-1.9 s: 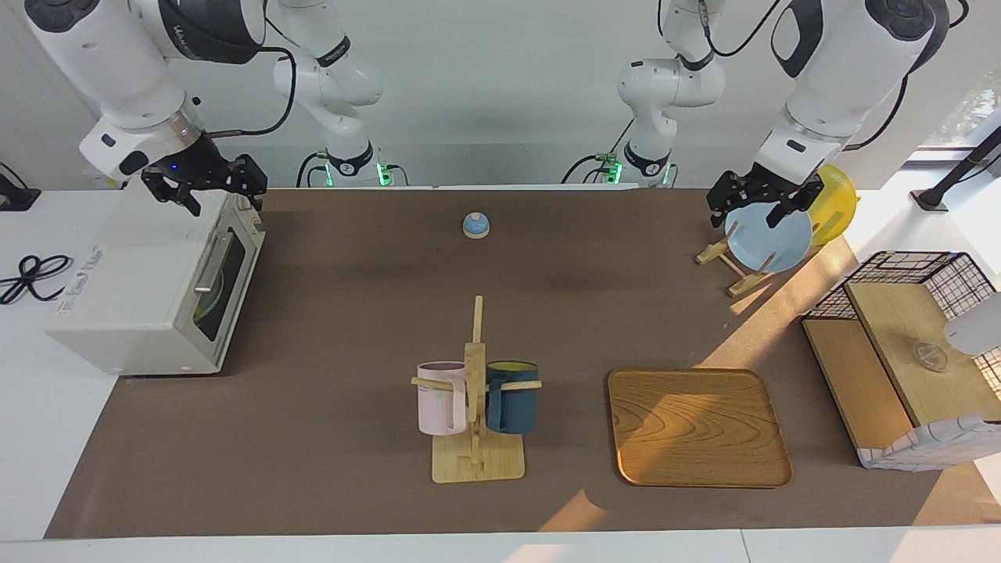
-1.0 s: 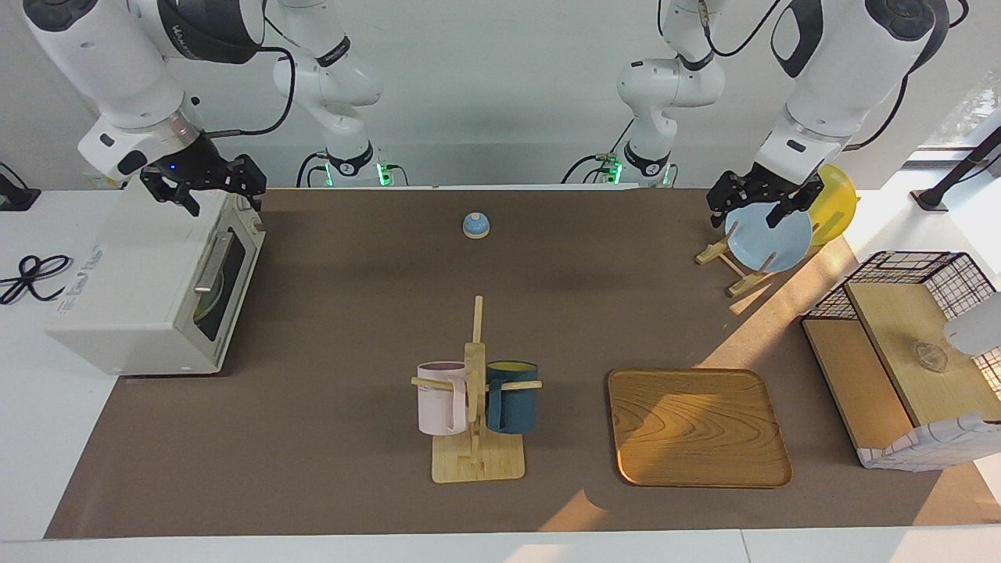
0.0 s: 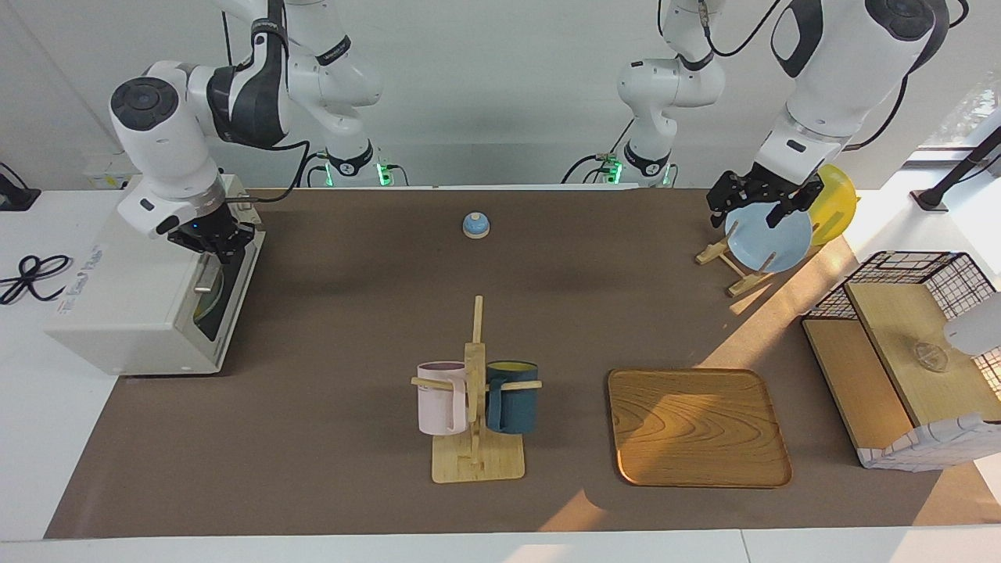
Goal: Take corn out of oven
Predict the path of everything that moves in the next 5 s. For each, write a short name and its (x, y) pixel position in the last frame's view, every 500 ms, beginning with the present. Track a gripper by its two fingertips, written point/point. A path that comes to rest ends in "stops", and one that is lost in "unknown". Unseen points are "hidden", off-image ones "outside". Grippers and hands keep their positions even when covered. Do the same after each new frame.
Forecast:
oven door with glass window: (228, 288) (229, 288) (236, 288) (251, 293) (272, 307) stops
light green plate: (214, 294) (214, 294) (208, 292) (208, 292) (216, 294) (217, 295) (219, 297) (219, 297) (226, 293) (302, 283) (436, 277)
yellow corn cob: hidden hidden hidden (201, 289) (216, 289) (219, 291) (220, 292) (221, 292) (227, 290) (289, 280) (425, 274)
robot's right gripper: (225, 259)/(225, 259) (213, 258)/(214, 258) (220, 260)/(221, 260) (285, 281)/(285, 281) (317, 309)/(317, 309) (319, 313)/(319, 313) (281, 288)/(304, 290) (255, 284)/(280, 286) (265, 288)/(268, 288) (350, 272)/(352, 272) (478, 278)/(479, 278)

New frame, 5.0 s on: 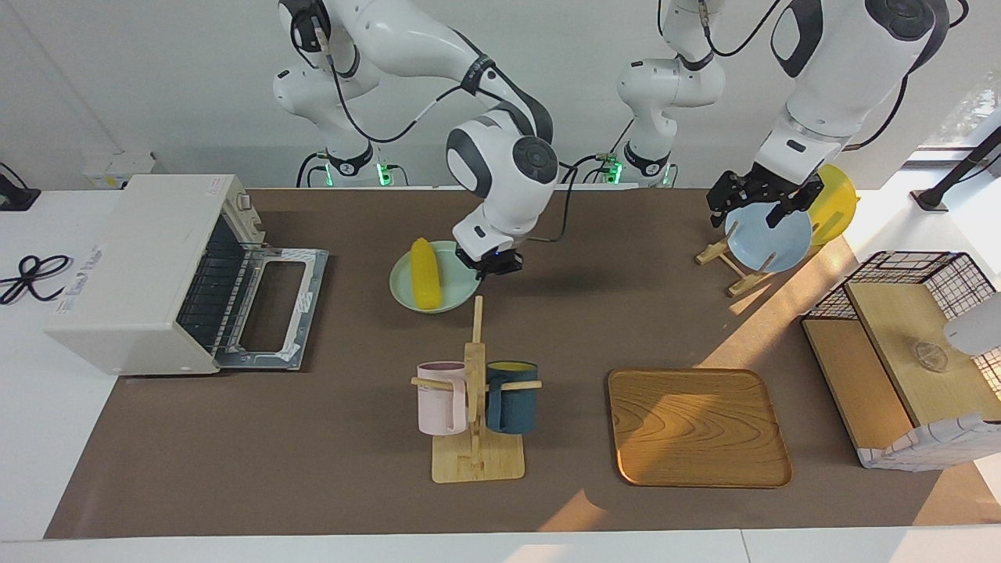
oven door with glass window: (274, 308) (274, 308) (274, 308) (274, 308) (274, 308) (272, 305) (258, 297) (234, 288) stops
light green plate: (435, 277) (472, 296) stops
yellow corn cob: (424, 274) (460, 294) (464, 294) (465, 294) (465, 294) (465, 294) (465, 294) (465, 294) (465, 294) (468, 296) (506, 304)
robot's left gripper: (719, 223)/(771, 222) (719, 223)/(771, 222) (715, 223)/(767, 222) (641, 229)/(692, 232) (553, 241)/(601, 246) (484, 262)/(528, 268) (446, 288)/(486, 295) (446, 295)/(486, 301) (449, 295)/(489, 301) (455, 297)/(481, 301) (470, 302)/(493, 305)
robot's right gripper: (476, 277)/(477, 277) (512, 299)/(515, 299) (488, 295)/(500, 299) (396, 306)/(396, 306) (337, 314)/(338, 314) (317, 314)/(317, 315) (298, 293)/(298, 293) (233, 264)/(234, 265) (224, 227)/(244, 228) (200, 199)/(256, 201) (196, 211)/(255, 212)

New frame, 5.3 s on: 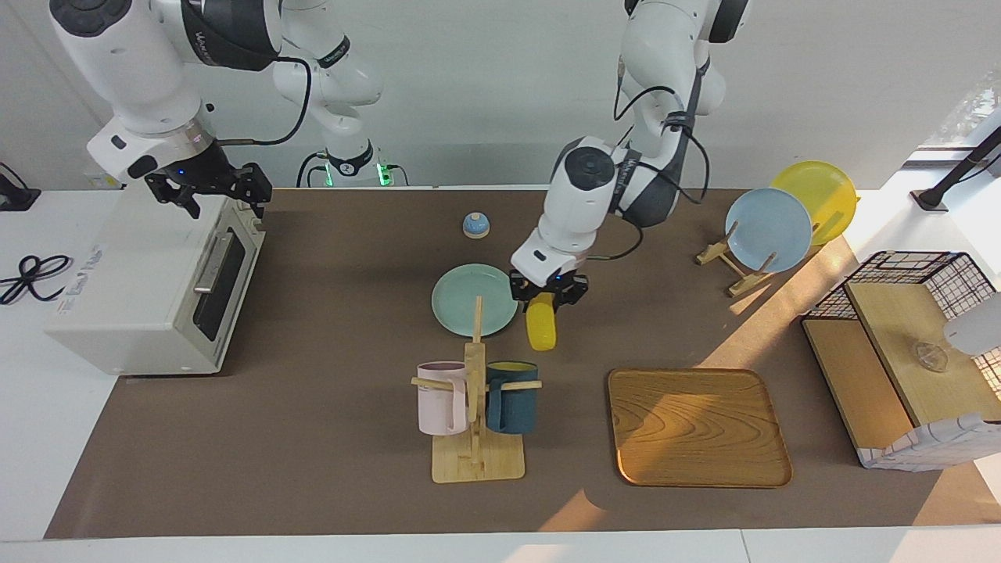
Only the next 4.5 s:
yellow corn cob: (540, 311) (653, 356) (690, 408) (698, 423) stops
robot's left gripper: (524, 311)/(549, 312) (640, 359)/(665, 357) (681, 420)/(706, 417) (683, 424)/(709, 423) (685, 416)/(730, 416) (710, 361)/(760, 361) (730, 254)/(783, 254) (721, 220)/(772, 220) stops

